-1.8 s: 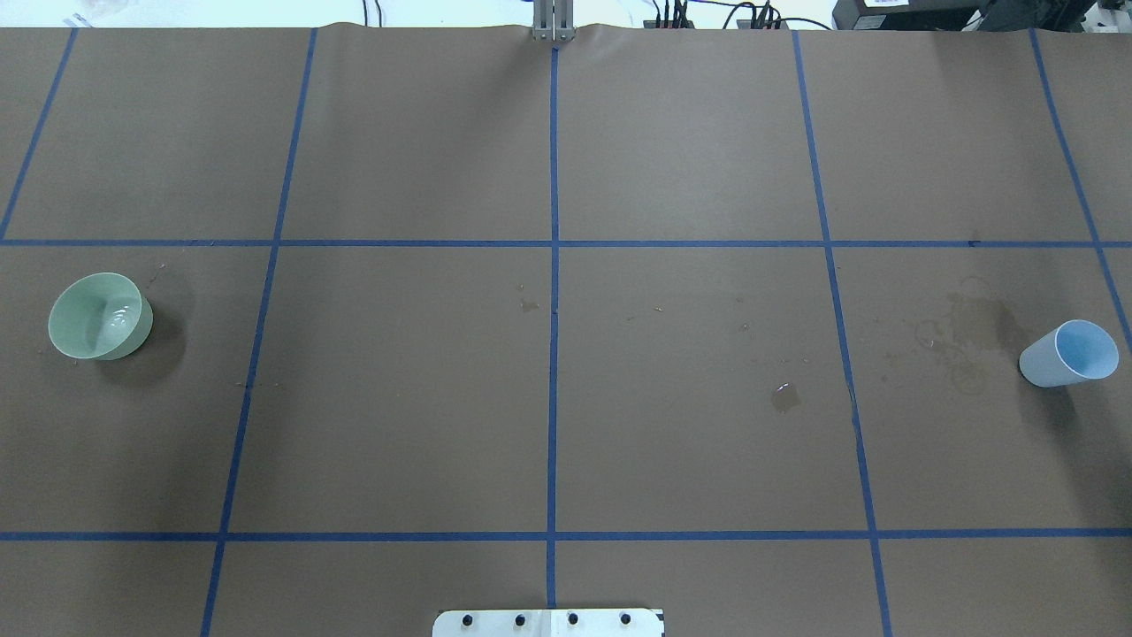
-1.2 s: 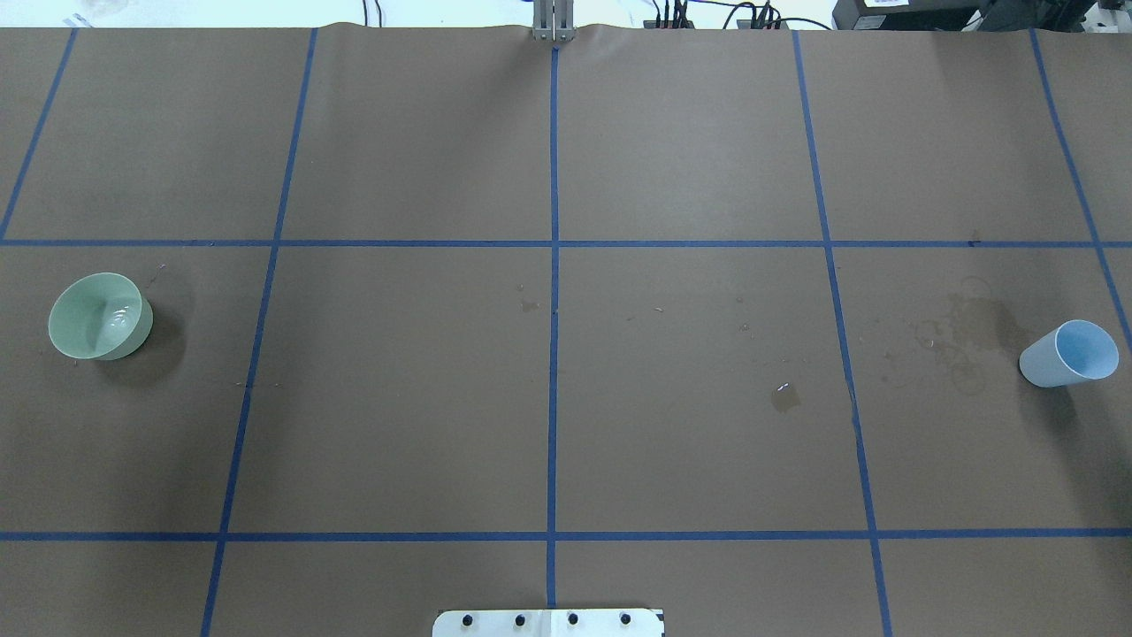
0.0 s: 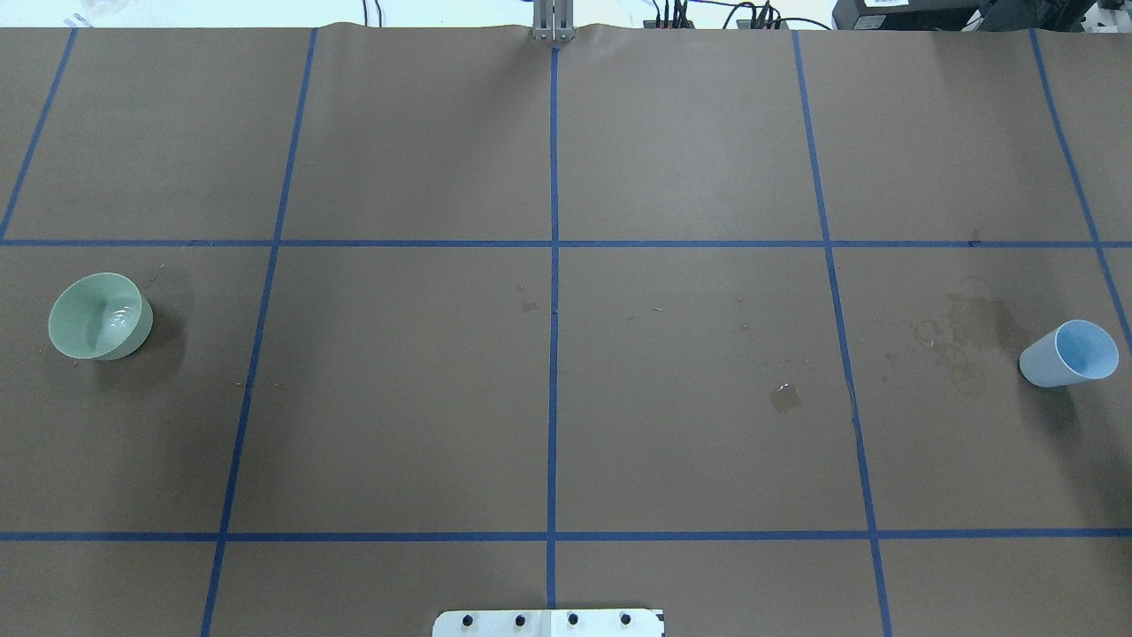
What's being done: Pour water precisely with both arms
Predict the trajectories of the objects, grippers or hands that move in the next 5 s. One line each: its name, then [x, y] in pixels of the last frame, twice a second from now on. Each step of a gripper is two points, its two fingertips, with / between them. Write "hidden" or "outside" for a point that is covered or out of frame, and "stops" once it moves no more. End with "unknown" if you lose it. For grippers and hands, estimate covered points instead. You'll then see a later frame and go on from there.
pale green bowl: [101, 317] [101, 317] [101, 317] [101, 317] [101, 317] [124, 290] [190, 272] [336, 272] [483, 271] [550, 276] [555, 287]
robot's left gripper: outside outside/[33, 259] [13, 295]/[71, 293] [38, 316]/[92, 316] [57, 324]/[77, 324] [77, 318]/[78, 318] [132, 246]/[134, 246] [335, 221]/[337, 220] [474, 275]/[476, 274] [511, 292]/[513, 291] [515, 301]/[517, 300]

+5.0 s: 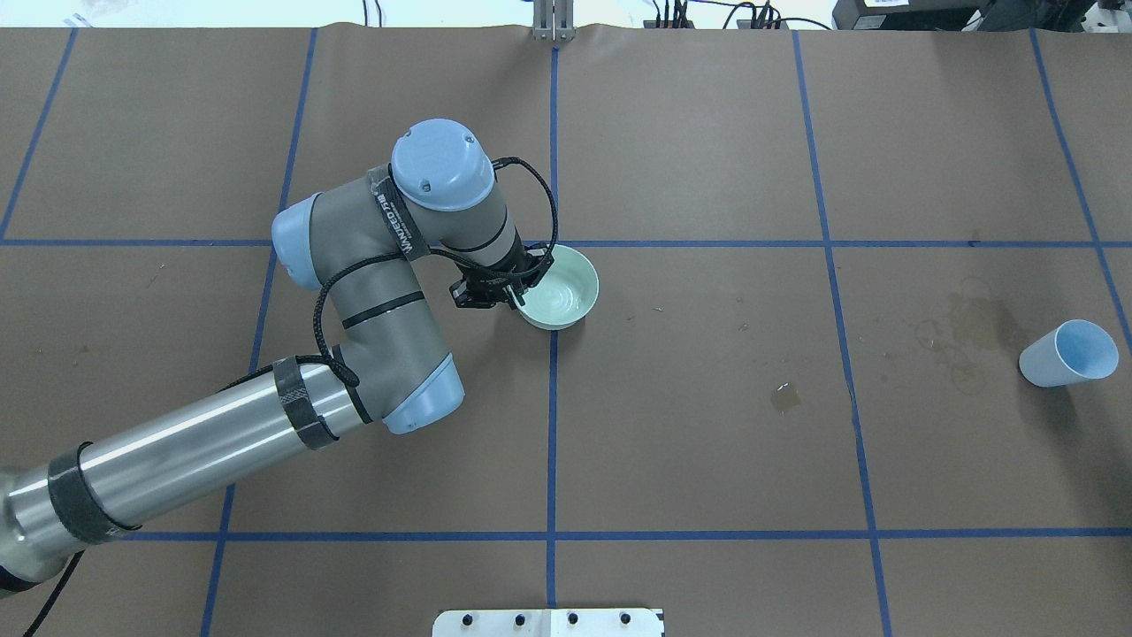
robot's left gripper: [515, 301]/[517, 300] [500, 304]/[534, 288] [468, 245]/[531, 211] [429, 218]/[498, 181] [406, 225]/[476, 188] [398, 228]/[466, 192] stops
robot's right gripper: outside outside outside outside outside outside outside [1101, 369]/outside [1078, 396]/outside [1057, 401]/outside [1034, 392]/[1111, 414]

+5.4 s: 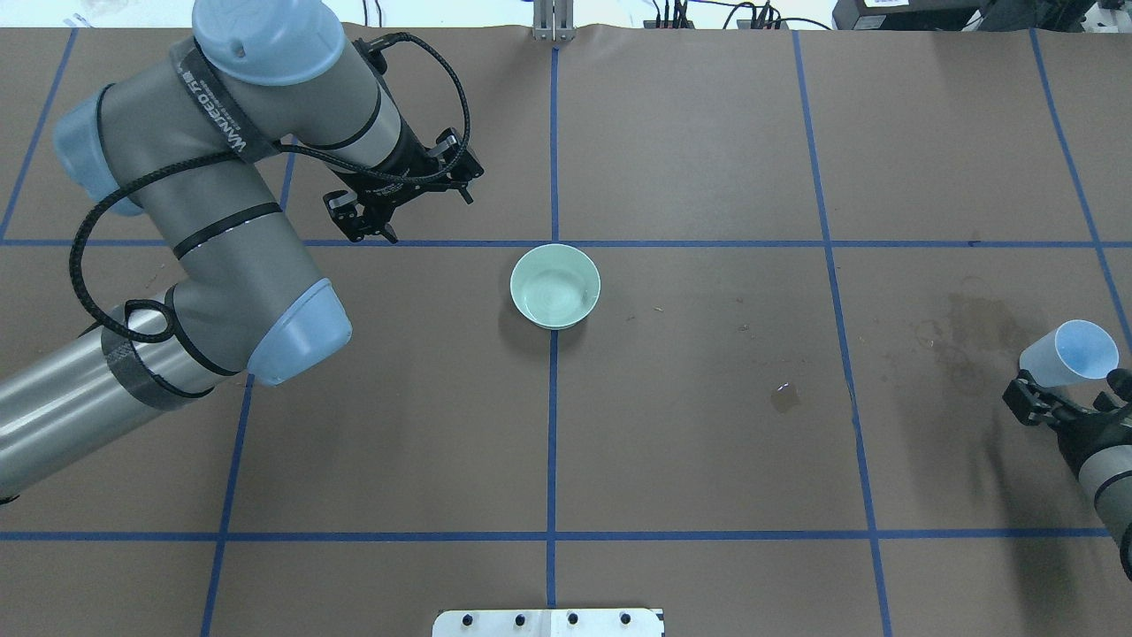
light blue cup: [1068, 354] [1068, 354] [1068, 354] [1068, 354] [1072, 354] [1073, 352] [1074, 350] [1075, 347] [1077, 336] [1085, 290] [1093, 244]
robot's right gripper: [1023, 381]/[1099, 402] [1029, 370]/[1105, 390] [1027, 369]/[1101, 388] [1026, 372]/[1101, 390] [1030, 369]/[1104, 387] [1028, 363]/[1102, 381] [1023, 355]/[1097, 373] [1017, 347]/[1090, 366] [1028, 341]/[1097, 359] [1044, 320]/[1099, 334] [1067, 266]/[1126, 272]

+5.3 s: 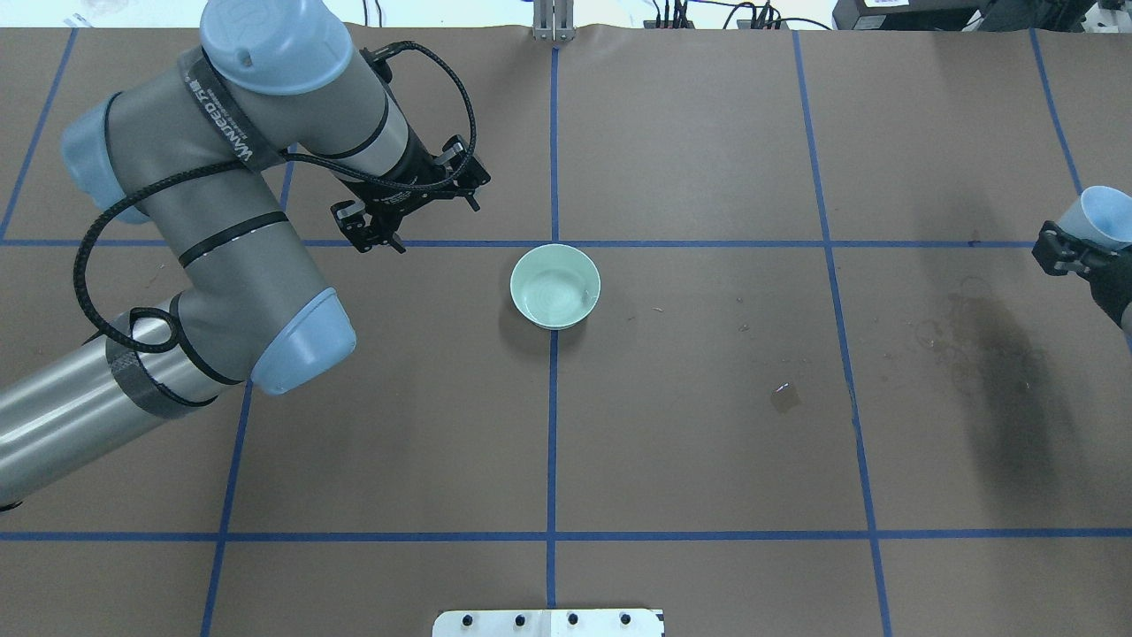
light blue cup: [1097, 221] [1056, 152] [967, 119] [864, 123] [716, 154] [651, 213] [632, 283] [616, 301] [598, 306] hidden hidden
robot's left gripper: [403, 243]/[471, 205] [377, 252]/[447, 219] [320, 271]/[392, 247] [257, 275]/[332, 261] [228, 268]/[304, 257] [218, 263]/[295, 252] [217, 263]/[293, 252] [212, 263]/[288, 254] [192, 258]/[268, 252] stops
robot's right gripper: [1053, 237]/[1111, 242] [1005, 177]/[1062, 173] [915, 141]/[967, 127] [788, 158]/[829, 134] [675, 187]/[714, 156] [622, 254]/[660, 220] [615, 304]/[649, 267] [605, 331]/[636, 291] [581, 331]/[611, 291] [566, 332]/[596, 291] [581, 340]/[610, 299]

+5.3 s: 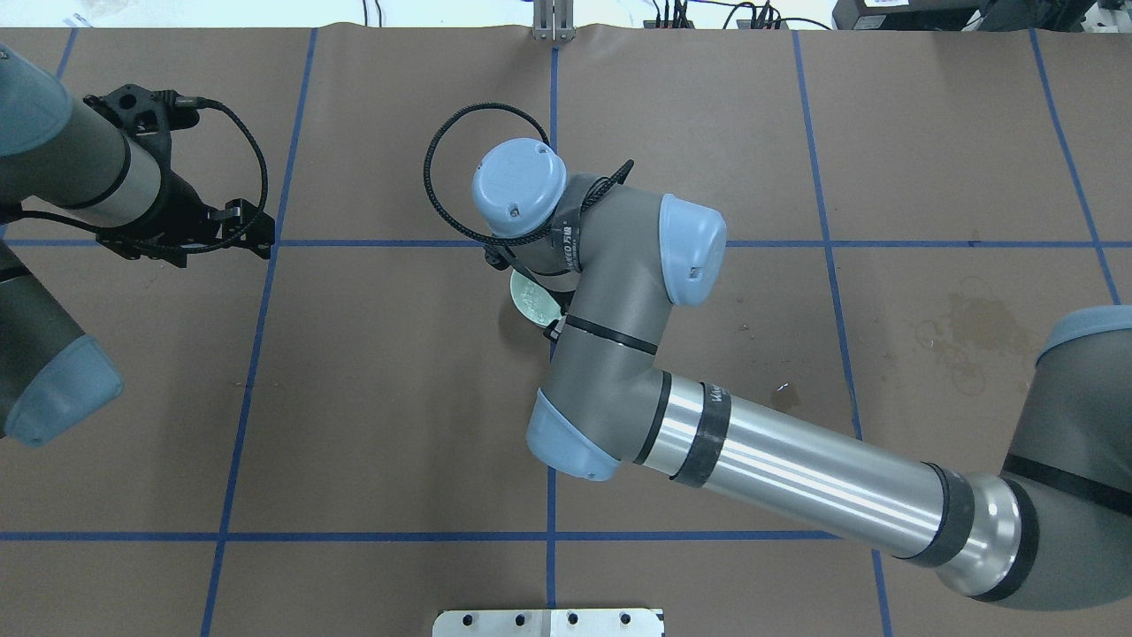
light blue cup: hidden [605, 284] [633, 189] [745, 140] [949, 158] [1061, 189] [1047, 239] [1043, 266] [1049, 275] [1045, 282] [1042, 285]
robot's right gripper: [590, 344]/[619, 303] [590, 325]/[621, 284] [600, 215]/[640, 179] [724, 145]/[777, 122] [933, 139]/[994, 142] [1013, 197]/[1072, 210] [998, 247]/[1051, 264] [1011, 265]/[1061, 281] [1013, 270]/[1064, 285] [1014, 272]/[1068, 286] [1007, 272]/[1077, 289]

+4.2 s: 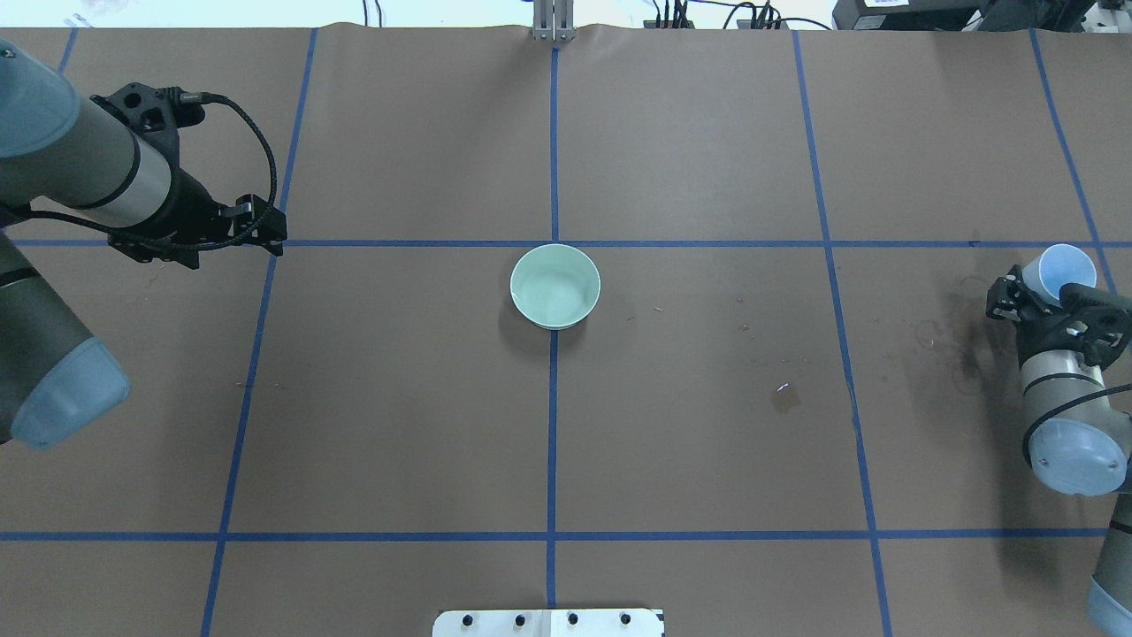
robot's left gripper: [201, 259]/[277, 248] [201, 260]/[278, 249] [201, 260]/[278, 249] [201, 259]/[278, 248] [200, 258]/[277, 247] [219, 251]/[295, 238] [364, 278]/[436, 253] [463, 294]/[528, 269] [493, 289]/[553, 267] [492, 299]/[547, 279] [512, 304]/[537, 296]
robot's right gripper: [1016, 272]/[1067, 286] [1011, 272]/[1071, 287] [1012, 272]/[1082, 289] [1010, 269]/[1081, 287] [1039, 276]/[1115, 294] [1060, 263]/outside outside outside outside outside outside

